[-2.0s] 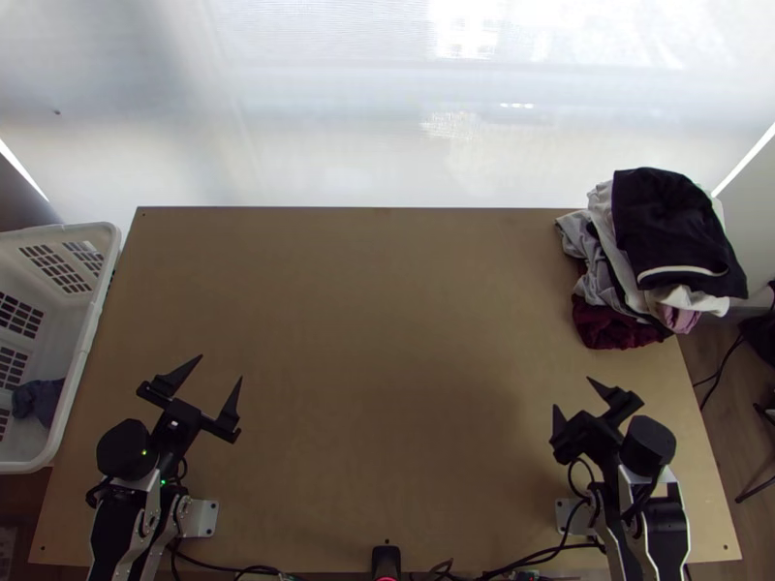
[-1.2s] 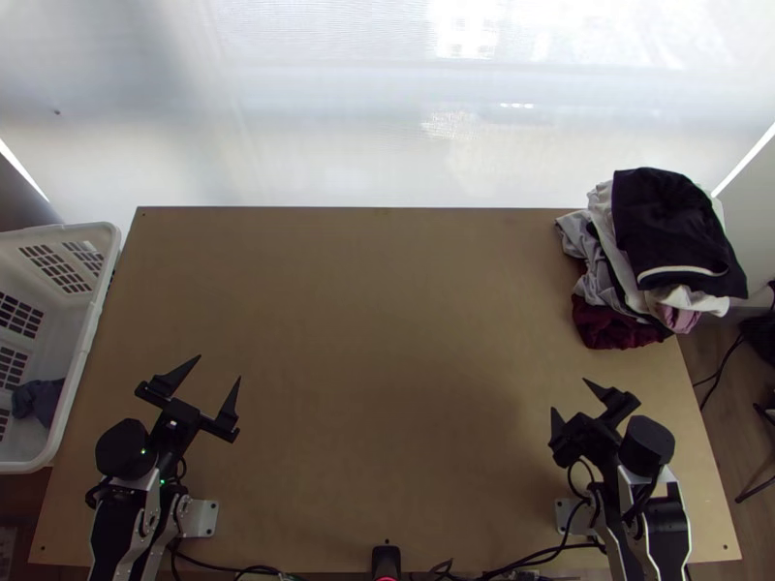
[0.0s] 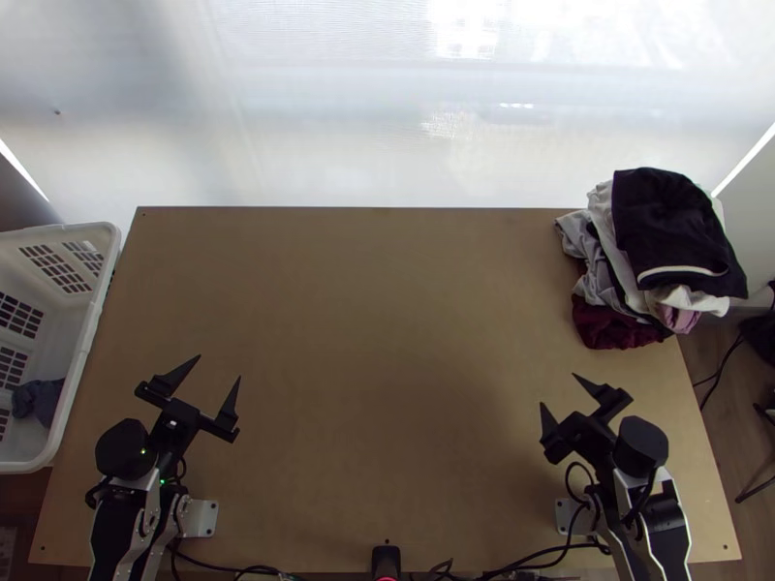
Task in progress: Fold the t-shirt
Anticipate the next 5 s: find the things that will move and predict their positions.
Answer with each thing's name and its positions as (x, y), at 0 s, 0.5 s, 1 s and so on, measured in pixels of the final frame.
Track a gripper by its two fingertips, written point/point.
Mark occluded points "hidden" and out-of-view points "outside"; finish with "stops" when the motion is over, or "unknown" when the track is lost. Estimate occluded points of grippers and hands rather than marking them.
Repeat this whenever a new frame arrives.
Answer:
robot's left gripper: (207, 360)/(246, 384) (207, 360)/(246, 384) (221, 363)/(258, 391) (230, 366)/(265, 396) (203, 355)/(245, 377) (86, 351)/(139, 343) outside/(36, 323) outside outside outside/(19, 369) outside/(34, 381)
robot's right gripper: (536, 409)/(569, 377) (538, 401)/(574, 371) (551, 387)/(592, 363) (558, 384)/(603, 362) (555, 382)/(600, 360) (553, 350)/(602, 331) (515, 336)/(563, 314) (463, 304)/(510, 276) (419, 292)/(465, 261) (409, 294)/(453, 262) (401, 293)/(443, 261)

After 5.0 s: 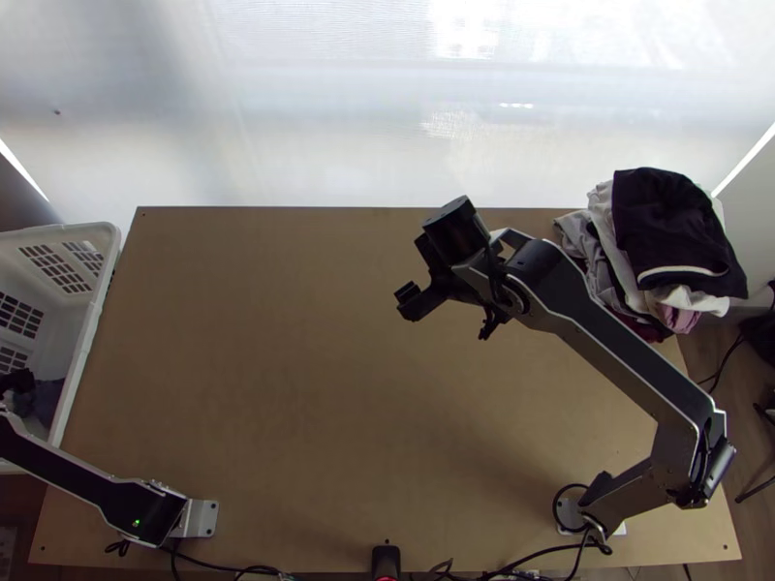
blue t-shirt: (39, 401) (39, 401) (39, 401) (39, 401) (39, 399) (31, 393) (27, 351) (124, 355) (242, 376) (333, 379) (382, 379)
robot's left gripper: (0, 392)/(35, 381) (22, 392)/(55, 383) (43, 391)/(63, 387) (52, 395)/(53, 395) (39, 394)/(39, 394) (14, 374)/(15, 374) outside (120, 283)/(121, 283) (285, 349)/(286, 350) (413, 342)/(414, 343) (484, 339)/(492, 361)
robot's right gripper: (400, 293)/(443, 261) (399, 295)/(441, 264) (398, 297)/(439, 265) (386, 299)/(425, 266) (377, 300)/(417, 265) (375, 295)/(415, 260) (397, 283)/(439, 250) (458, 286)/(505, 258) (525, 325)/(576, 303) (574, 341)/(630, 329) (603, 350)/(662, 347)

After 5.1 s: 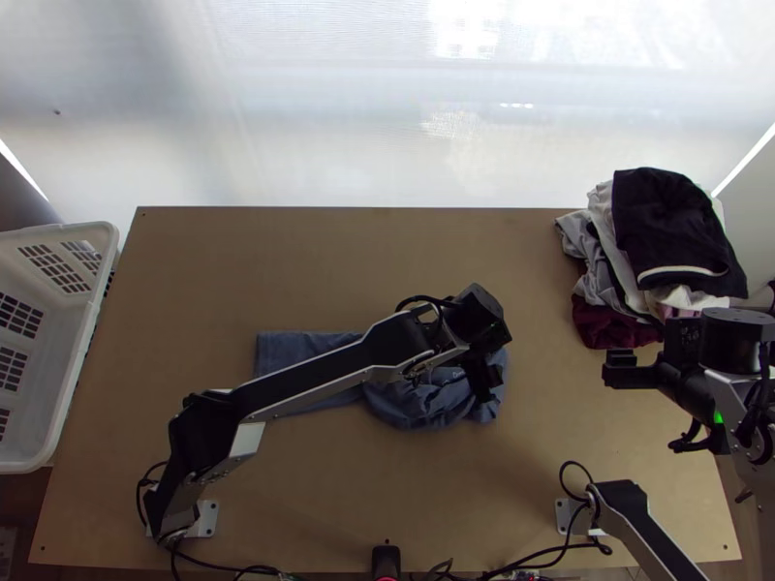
blue t-shirt: (390, 379) (398, 376) (400, 375) (400, 375) (400, 375) (400, 375) (400, 375) (400, 375) (398, 382) (396, 390) (394, 395)
robot's left gripper: (485, 332)/(500, 369) (433, 307)/(452, 351) (327, 304)/(353, 339) (269, 318)/(301, 346) (254, 332)/(286, 359) (265, 345)/(292, 375) (280, 359)/(299, 395) (284, 360)/(290, 371) (262, 336)/(262, 336) (224, 321)/(224, 321) (229, 332)/(229, 332)
robot's right gripper: (603, 350)/(662, 348) (588, 352)/(644, 349) (529, 348)/(577, 332) (455, 364)/(491, 336) (419, 354)/(450, 327) (419, 350)/(449, 324) (421, 344)/(445, 323) (423, 339)/(432, 330) (440, 322)/(440, 322) (521, 370)/(521, 369) (557, 450)/(570, 427)

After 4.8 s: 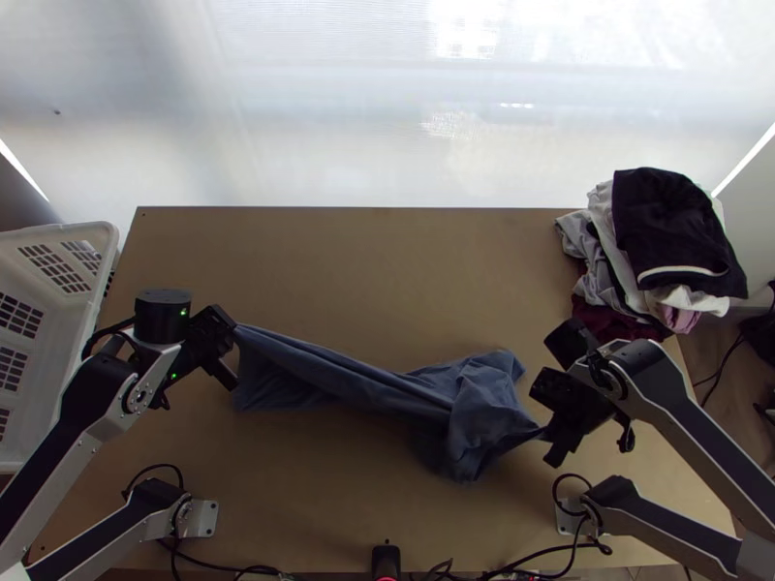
blue t-shirt: (395, 395) (392, 396) (390, 397) (388, 395) (382, 390) (366, 379) (372, 373) (383, 372) stops
robot's left gripper: (225, 327)/(225, 327) (235, 339)/(235, 339) (239, 338)/(239, 338) (238, 335)/(238, 335) (234, 331)/(234, 331) (200, 305)/(200, 305) (180, 299)/(180, 299) (224, 316)/(224, 316) (233, 318)/(233, 318) (231, 321)/(231, 321) (226, 320)/(226, 320)
robot's right gripper: (547, 436)/(549, 433) (555, 421)/(577, 396) (493, 373)/(518, 354) (475, 388)/(498, 369) (489, 386)/(489, 385) (534, 381)/(534, 380) (561, 399)/(562, 399) (525, 336)/(525, 335) (497, 312)/(531, 299) (484, 401)/(510, 366) (464, 447)/(475, 403)

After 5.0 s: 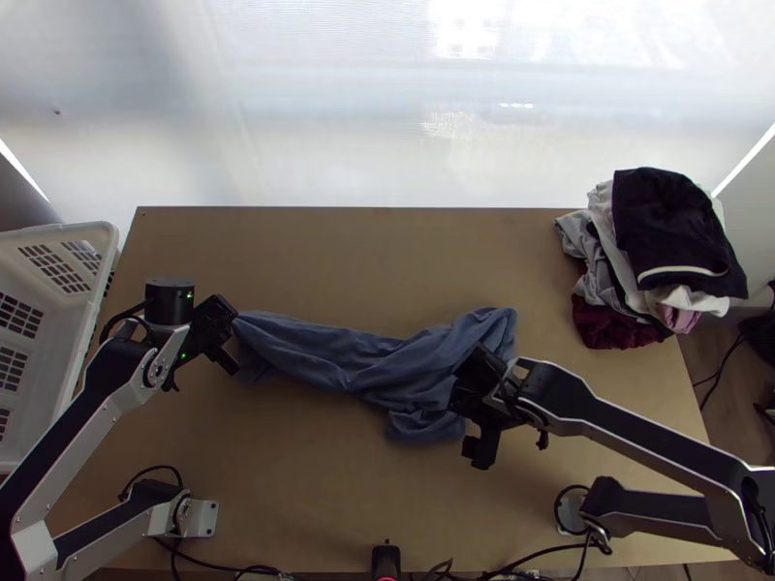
blue t-shirt: (386, 367) (386, 367) (386, 367) (369, 353) (372, 340) (366, 343) (366, 381) (366, 378) (361, 360) (356, 356) (355, 356)
robot's left gripper: (226, 320)/(226, 320) (224, 323)/(224, 323) (223, 321)/(223, 321) (215, 310)/(215, 310) (182, 279)/(182, 279) (139, 304)/(139, 304) (113, 350)/(113, 350) (183, 336)/(183, 336) (217, 298)/(218, 298) (203, 285)/(234, 313) (238, 322)/(255, 359)
robot's right gripper: (464, 447)/(475, 403) (448, 452)/(456, 408) (444, 440)/(448, 419) (451, 385)/(451, 384) (509, 327)/(509, 327) (566, 327)/(566, 327) (587, 364)/(587, 363) (540, 336)/(540, 336) (514, 288)/(514, 288) (504, 290)/(504, 290) (505, 295)/(506, 295)

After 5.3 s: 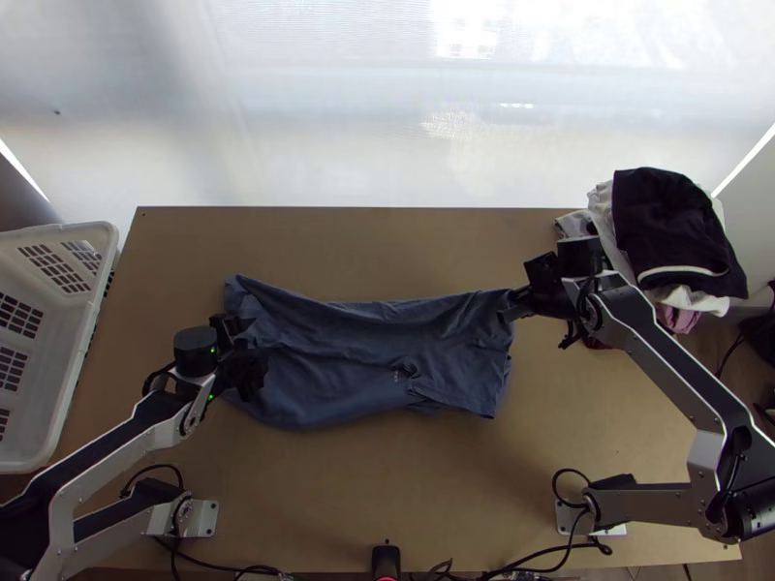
blue t-shirt: (355, 356) (355, 356) (355, 356) (355, 356) (355, 356) (354, 355) (350, 351) (346, 348) (341, 344) stops
robot's left gripper: (255, 318)/(268, 355) (269, 318)/(277, 353) (275, 324)/(275, 324) (272, 320)/(272, 320) (267, 315)/(267, 315) (257, 309)/(257, 309) (252, 286)/(252, 286) (240, 260)/(240, 260) (229, 234)/(229, 234) stops
robot's right gripper: (508, 295)/(508, 295) (512, 294)/(512, 294) (505, 302)/(525, 294) (489, 361)/(523, 338) (488, 393)/(517, 366) (491, 367)/(519, 341) (464, 353)/(490, 324) (465, 351)/(490, 321) (479, 348)/(505, 319) (457, 344)/(480, 313) (436, 345)/(456, 311)

